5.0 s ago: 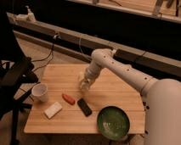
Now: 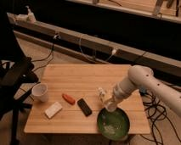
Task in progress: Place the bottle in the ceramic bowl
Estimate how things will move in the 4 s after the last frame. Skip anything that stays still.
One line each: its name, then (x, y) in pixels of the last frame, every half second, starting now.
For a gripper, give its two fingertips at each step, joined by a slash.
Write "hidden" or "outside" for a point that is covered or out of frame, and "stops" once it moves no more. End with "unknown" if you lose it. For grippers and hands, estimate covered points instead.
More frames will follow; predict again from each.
clear plastic bottle: (107, 100) (108, 104) (109, 107) (110, 110) (111, 114) (111, 114) (110, 115) (111, 117) (112, 117)
robot's right gripper: (105, 103)/(114, 105) (109, 106)/(111, 106) (110, 110)/(117, 111) (109, 115)/(123, 116) (111, 115)/(120, 116) (110, 116)/(119, 117) (110, 118)/(118, 118) (108, 118)/(120, 118) (106, 118)/(123, 117)

